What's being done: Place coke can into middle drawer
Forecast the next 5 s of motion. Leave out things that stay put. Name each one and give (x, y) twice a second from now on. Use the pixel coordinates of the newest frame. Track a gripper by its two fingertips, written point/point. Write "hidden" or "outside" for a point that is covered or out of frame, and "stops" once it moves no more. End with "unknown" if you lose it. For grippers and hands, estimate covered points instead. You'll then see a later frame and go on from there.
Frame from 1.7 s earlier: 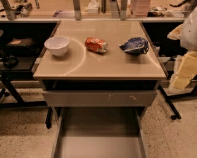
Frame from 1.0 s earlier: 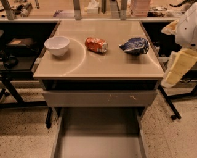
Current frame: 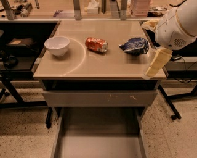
robot gripper: (146, 77)/(142, 26) (132, 72)/(132, 26) (118, 66)/(123, 26) (115, 64)/(120, 27) (111, 63)/(118, 28) (105, 59)/(112, 26) (99, 55)/(106, 25) (94, 52)/(101, 25) (94, 52)/(101, 29) (93, 50)/(98, 34) (92, 48)/(97, 36)

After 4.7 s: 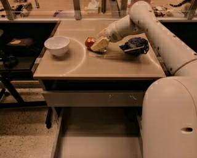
red coke can: (96, 45) (96, 45) (96, 46) (95, 46) (100, 43) (107, 42) (106, 46) (106, 73) (110, 92) (116, 100) (125, 110)
robot gripper: (92, 49)/(97, 36) (92, 48)/(96, 37) (93, 47)/(96, 37) (93, 46)/(95, 37) (97, 44)/(100, 34) (104, 43)/(108, 31) (102, 48)/(109, 34) (100, 75)/(107, 62) (103, 94)/(112, 82) (111, 102)/(118, 90) (122, 112)/(127, 100)

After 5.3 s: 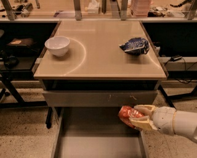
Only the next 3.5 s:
red coke can: (132, 118) (128, 120) (120, 125) (114, 127) (113, 130) (113, 132) (113, 135) (113, 135)
robot gripper: (130, 119)/(135, 107) (126, 122)/(131, 110) (117, 127)/(122, 116) (111, 129)/(116, 119) (109, 132)/(114, 122) (109, 135)/(114, 125) (109, 138)/(114, 128) (109, 139)/(113, 129)

